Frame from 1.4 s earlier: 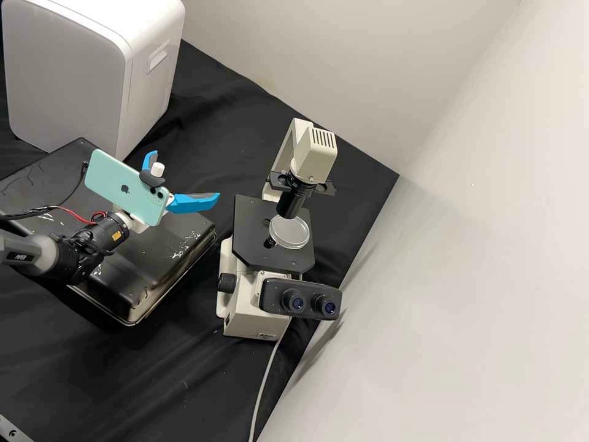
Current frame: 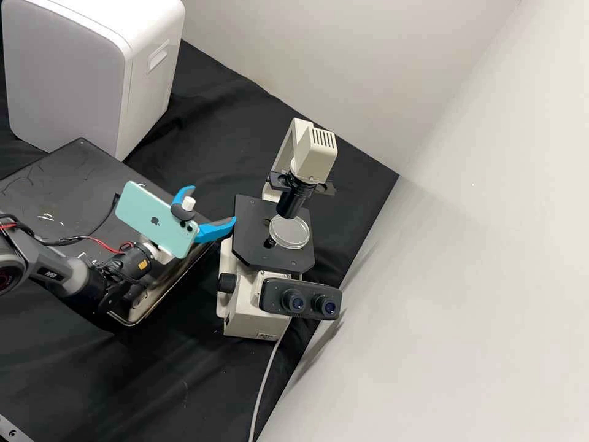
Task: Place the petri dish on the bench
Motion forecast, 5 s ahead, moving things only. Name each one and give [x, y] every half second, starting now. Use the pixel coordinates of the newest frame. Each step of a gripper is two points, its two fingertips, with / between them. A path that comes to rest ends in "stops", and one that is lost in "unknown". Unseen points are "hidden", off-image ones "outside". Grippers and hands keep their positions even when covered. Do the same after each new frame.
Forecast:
blue robot gripper: [195, 187]/[236, 217] [200, 175]/[252, 219] [201, 166]/[260, 218] [210, 179]/[265, 231] [222, 191]/[273, 243] [240, 201]/[289, 254] [254, 205]/[301, 259] [268, 207]/[314, 260] [273, 202]/[319, 253] [275, 199]/[318, 247] [277, 199]/[316, 242]

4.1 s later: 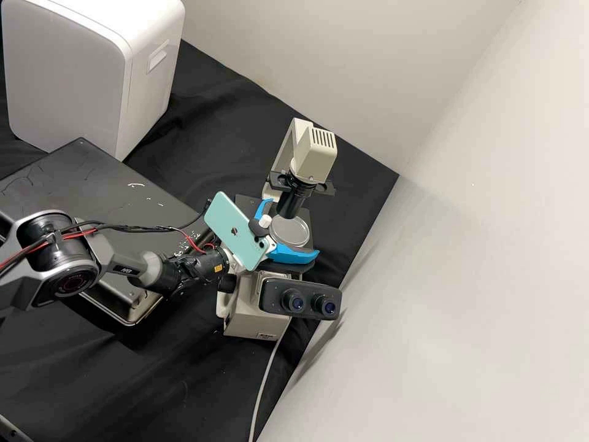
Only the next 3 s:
clear petri dish: [289, 231] [289, 230] [288, 229] [287, 227] [285, 224] [259, 218] [226, 210]
blue robot gripper: [273, 200]/[319, 250] [275, 199]/[317, 245] [278, 199]/[315, 240] [278, 199]/[313, 236] [279, 199]/[310, 233] [252, 193]/[284, 226] [218, 185]/[252, 218]

